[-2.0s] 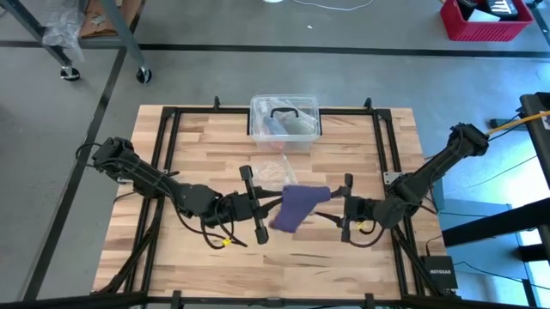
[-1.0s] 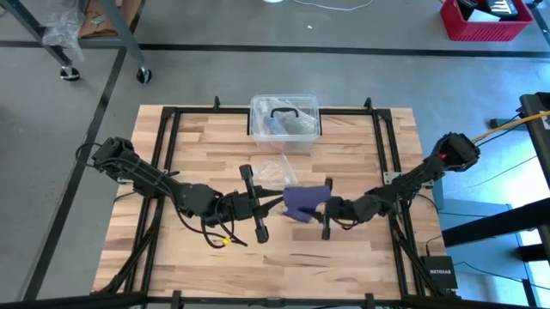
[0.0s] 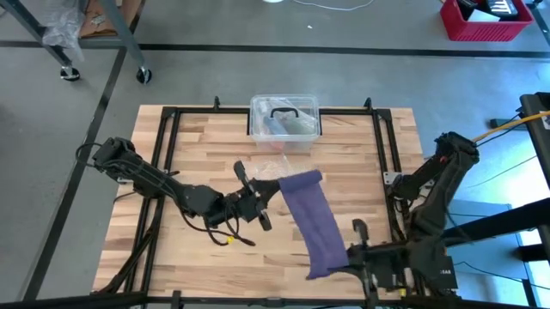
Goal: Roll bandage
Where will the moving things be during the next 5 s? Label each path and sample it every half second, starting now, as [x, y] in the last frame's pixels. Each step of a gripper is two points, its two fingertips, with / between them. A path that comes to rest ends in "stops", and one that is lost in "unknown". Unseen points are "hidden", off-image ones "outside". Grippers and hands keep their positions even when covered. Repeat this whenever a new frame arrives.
purple bandage: [313, 220] [312, 217] [303, 189] [303, 185] [302, 189] [301, 193] [300, 199] [294, 218] [289, 237] [299, 228] [313, 211]
robot's left gripper: [285, 183]/[285, 183] [293, 210]/[293, 210] [292, 221]/[292, 221] [293, 205]/[293, 205] [290, 197]/[291, 198] [289, 208]/[289, 209] [285, 225]/[285, 226] [278, 229]/[278, 229] [280, 230]/[280, 231] [293, 227]/[293, 228] [302, 204]/[302, 204]
robot's right gripper: [327, 267]/[327, 267] [312, 202]/[312, 202] [293, 141]/[294, 138] [288, 162]/[294, 148] [284, 158]/[290, 143] [293, 153]/[300, 139] [292, 161]/[299, 148] [300, 158]/[307, 145] [326, 174]/[329, 158] [340, 211]/[337, 195] [329, 213]/[328, 196]

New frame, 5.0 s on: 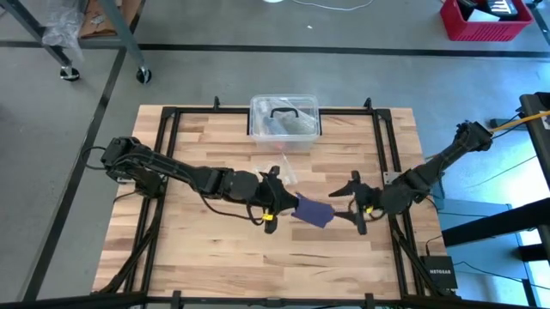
purple bandage: [313, 211] [314, 213] [322, 203] [320, 212] [315, 217] [311, 200] [310, 198] [309, 202] [308, 209] stops
robot's left gripper: [302, 204]/[302, 204] [302, 205]/[302, 205] [298, 210]/[298, 211] [288, 236]/[288, 236] [292, 225]/[292, 225] [296, 189]/[296, 190] [295, 191]/[296, 192] [296, 191]/[296, 192] [286, 236]/[286, 237] [290, 212]/[290, 213] [291, 204]/[291, 205]
robot's right gripper: [329, 213]/[328, 196] [318, 204]/[318, 199] [339, 180]/[339, 180] [346, 167]/[346, 167] [335, 185]/[335, 184] [322, 208]/[323, 201] [327, 212]/[328, 194] [315, 208]/[316, 194] [320, 179]/[321, 178] [314, 195]/[314, 195] [311, 207]/[312, 198]

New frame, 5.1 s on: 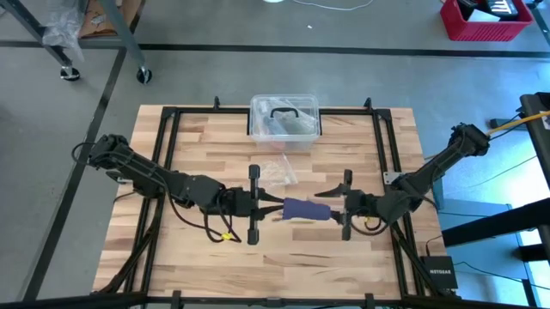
purple bandage: [306, 209] [303, 211] [305, 210] [307, 209] [310, 214] [316, 227] [314, 211] [311, 188] [309, 186] [309, 196] [308, 207]
robot's left gripper: [291, 205]/[291, 206] [291, 205]/[291, 205] [292, 204]/[292, 205] [291, 196]/[291, 197] [290, 174]/[290, 175] [293, 192]/[293, 193] [295, 211]/[295, 212] [298, 199]/[298, 200] [296, 187]/[296, 187] [295, 187]/[295, 188] [296, 201]/[296, 202]
robot's right gripper: [314, 209]/[315, 196] [317, 225]/[317, 210] [300, 218]/[301, 205] [307, 228]/[307, 228] [323, 261]/[323, 261] [330, 262]/[330, 261] [311, 159]/[312, 158] [304, 151]/[308, 143] [302, 159]/[309, 146] [305, 168]/[312, 156] [304, 159]/[312, 146]

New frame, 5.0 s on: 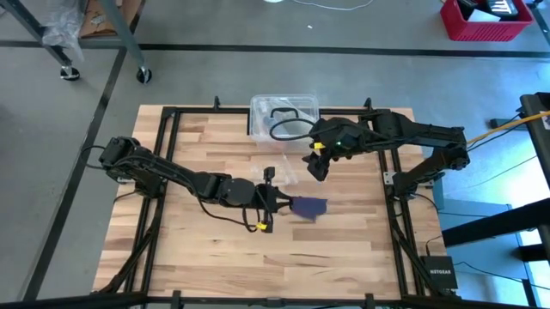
purple bandage: [308, 207] [308, 207] [309, 203] [309, 203] [309, 210] [308, 217] [306, 209] [305, 207] [305, 205] [308, 203] [315, 221]
robot's left gripper: [296, 201]/[296, 202] [294, 202]/[294, 203] [295, 199]/[295, 200] [296, 199]/[296, 200] [296, 200]/[296, 201] [279, 246]/[279, 247] [288, 207]/[288, 208] [288, 205]/[288, 205] [288, 204]/[288, 205] [286, 185]/[286, 185] [297, 200]/[297, 200]
robot's right gripper: [304, 159]/[312, 146] [341, 183]/[343, 167] [344, 240]/[339, 224] [332, 218]/[333, 202] [317, 210]/[319, 201] [319, 189]/[319, 188] [314, 197]/[314, 195] [316, 211]/[319, 193] [306, 215]/[306, 209] [311, 243]/[311, 243] [317, 259]/[317, 259]

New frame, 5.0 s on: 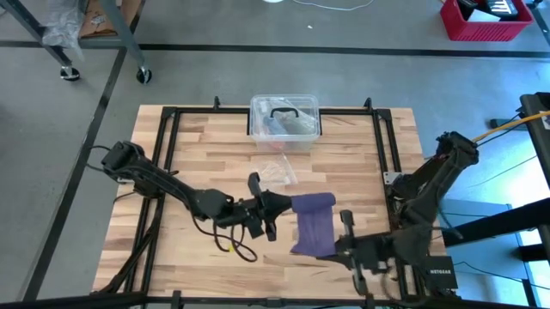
purple bandage: [315, 221] [315, 218] [312, 204] [311, 199] [312, 206] [312, 206] [310, 201] [309, 204] [311, 207] [312, 209] [312, 217]
robot's left gripper: [297, 200]/[297, 200] [298, 216]/[298, 216] [298, 216]/[298, 216] [300, 206]/[300, 206] [299, 209]/[299, 209] [292, 217]/[292, 217] [292, 202]/[292, 202] [294, 205]/[294, 205] [295, 208]/[295, 208] [298, 210]/[298, 211] [293, 234]/[293, 235]
robot's right gripper: [317, 259]/[317, 259] [318, 225]/[318, 224] [304, 186]/[306, 176] [304, 189]/[308, 173] [306, 191]/[310, 176] [334, 196]/[337, 179] [332, 203]/[336, 188] [322, 208]/[322, 191] [322, 208]/[322, 192] [317, 205]/[317, 195] [316, 189]/[316, 189]

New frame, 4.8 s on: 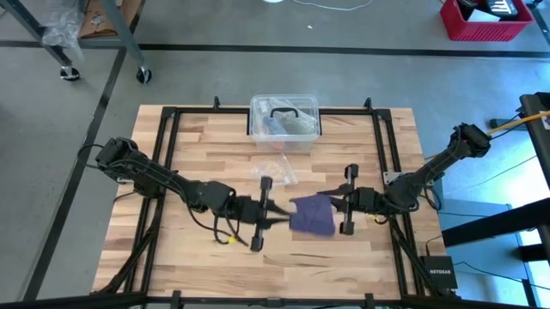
purple bandage: [312, 215] [311, 219] [309, 207] [308, 208] [308, 205] [308, 204] [307, 206] [307, 209] [308, 215] stops
robot's left gripper: [296, 222]/[296, 223] [292, 223]/[292, 224] [293, 208]/[293, 208] [293, 206]/[293, 206] [292, 207]/[292, 207] [292, 207]/[292, 207] [292, 210]/[292, 211] [291, 212]/[291, 212] [292, 220]/[292, 220] stops
robot's right gripper: [317, 193]/[317, 192] [314, 197]/[314, 197] [314, 208]/[314, 208] [318, 226]/[316, 220] [321, 235]/[315, 220] [326, 230]/[321, 215] [348, 240]/[342, 223] [341, 209]/[343, 193] [319, 211]/[318, 196] [309, 219]/[307, 204] [305, 211]/[305, 210]

